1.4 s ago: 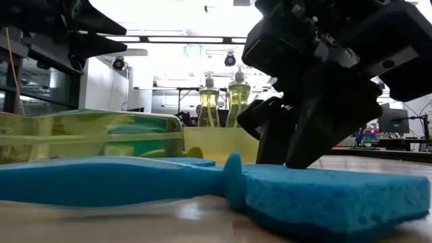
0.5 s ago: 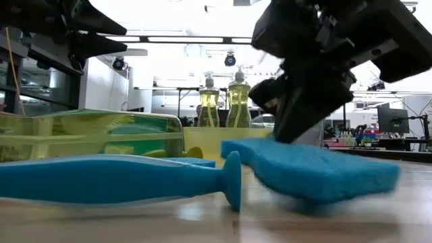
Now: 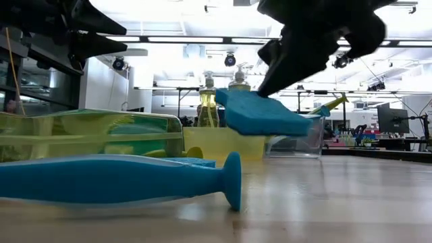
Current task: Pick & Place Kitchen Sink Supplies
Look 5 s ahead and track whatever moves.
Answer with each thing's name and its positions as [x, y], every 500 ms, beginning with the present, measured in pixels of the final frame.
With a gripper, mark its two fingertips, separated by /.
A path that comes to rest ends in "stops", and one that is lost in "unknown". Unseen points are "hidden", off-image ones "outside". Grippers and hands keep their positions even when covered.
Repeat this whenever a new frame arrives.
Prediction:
blue sponge: [262, 113] [240, 97] [217, 81] [195, 64] [191, 68] [189, 69] [188, 69] [187, 69] [185, 70] [170, 82] [155, 94]
robot's left gripper: [126, 44]/[126, 29] [129, 56]/[129, 43] [148, 65]/[149, 49] [162, 74]/[163, 53] [170, 78]/[172, 56] [175, 82]/[177, 61] [176, 76]/[177, 68] [176, 76]/[176, 75] [175, 76]/[175, 76] [163, 88]/[163, 88] [148, 94]/[148, 94]
robot's right gripper: [260, 97]/[260, 97] [228, 62]/[228, 62] [223, 53]/[223, 53] [218, 52]/[218, 52] [213, 57]/[213, 57] [207, 54]/[207, 53] [209, 55]/[209, 55] [208, 56]/[209, 55] [223, 53]/[232, 52] [242, 74]/[251, 74] [247, 75]/[255, 76]

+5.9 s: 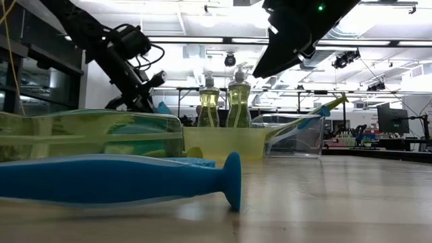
robot's left gripper: [156, 117]/[156, 117] [160, 122]/[161, 121] [159, 127]/[165, 123] [156, 130]/[169, 121] [156, 129]/[170, 120] [157, 123]/[170, 115] [146, 128]/[160, 123] [139, 118]/[152, 113] [127, 93]/[137, 86] [104, 72]/[112, 64] [67, 81]/[68, 67]
robot's right gripper: [254, 77]/[262, 77] [254, 77]/[262, 77] [255, 78]/[262, 79] [260, 82]/[267, 84] [260, 83]/[268, 84] [262, 83]/[269, 84] [262, 82]/[269, 83] [263, 80]/[270, 79] [241, 70]/[241, 74] [215, 48]/[210, 54] [225, 67]/[220, 68]

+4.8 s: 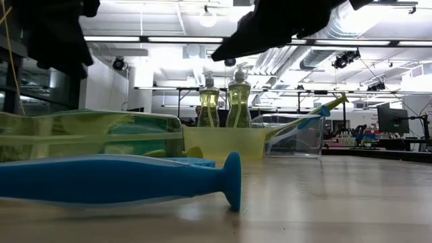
yellow soap pump bottle: hidden hidden hidden hidden hidden hidden hidden [13, 112] [102, 75] [190, 61] [205, 88]
robot's left gripper: [87, 74]/[92, 62] [38, 97]/[44, 87] [26, 103]/[35, 98] [4, 117]/[19, 117] [21, 140]/[38, 149] [13, 144]/[24, 153] [23, 140]/[31, 147] [44, 116]/[50, 121] [147, 53]/[156, 52] [208, 38]/[221, 36] [216, 59]/[226, 56]
robot's right gripper: [217, 53]/[212, 57] [233, 78]/[228, 79] [236, 81]/[231, 82] [241, 87]/[235, 87] [242, 87]/[237, 89] [248, 94]/[242, 95] [248, 94]/[242, 95] [281, 124]/[275, 120] [306, 131]/[302, 126] [315, 104]/[317, 105] [316, 107]/[318, 106]

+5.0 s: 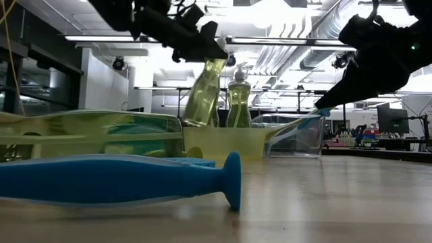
yellow soap pump bottle: [205, 88] [203, 95] [208, 104] [211, 110] [211, 113] [211, 115] stops
robot's left gripper: [216, 59]/[226, 56] [207, 65]/[214, 60] [213, 73]/[218, 69] [215, 87]/[219, 82] [214, 86]/[219, 83] [213, 93]/[219, 91] [211, 95]/[219, 92] [211, 97]/[219, 95] [206, 98]/[214, 97] [194, 96]/[200, 94] [175, 85]/[176, 77]
robot's right gripper: [316, 107]/[318, 106] [313, 103]/[316, 102] [306, 102]/[310, 100] [301, 101]/[306, 99] [301, 100]/[306, 99] [300, 99]/[305, 98] [300, 99]/[305, 99] stops

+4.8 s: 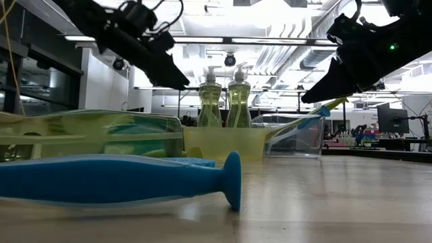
yellow soap pump bottle: [84, 139] [84, 139] [84, 139] [84, 139] [84, 139] [84, 139] [84, 139] [84, 139] [84, 139] [85, 137] [97, 118]
robot's left gripper: [185, 89]/[189, 84] [151, 80]/[151, 70] [121, 67]/[123, 59] [104, 76]/[104, 64] stops
robot's right gripper: [302, 101]/[306, 102] [297, 96]/[297, 97] [257, 49]/[252, 55] [213, 60]/[202, 65] [188, 76]/[176, 81] [168, 92]/[157, 92] [155, 102]/[143, 97] [147, 143]/[135, 132] [159, 159]/[144, 151] [165, 167]/[154, 157] [163, 140]/[154, 129]

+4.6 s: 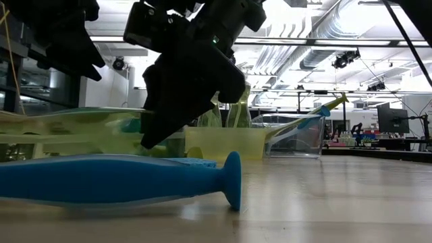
yellow soap pump bottle: [85, 137] [100, 114] [116, 90] [167, 59] [226, 35] [244, 25] [225, 23] [207, 22] [206, 25] stops
robot's left gripper: [101, 76]/[104, 63] [102, 76]/[105, 62] [102, 76]/[105, 62] [102, 75]/[105, 62] [109, 71]/[114, 60] [173, 12]/outside outside outside outside outside outside
robot's right gripper: [165, 168]/[154, 157] [167, 132]/[157, 122] [176, 114]/[168, 103] [233, 59]/[224, 54] [277, 49]/[274, 49] [274, 27]/[274, 35] [257, 29]/[259, 36] [211, 39]/[216, 44] [211, 44]/[216, 49] [211, 45]/[217, 50] [212, 47]/[219, 53]

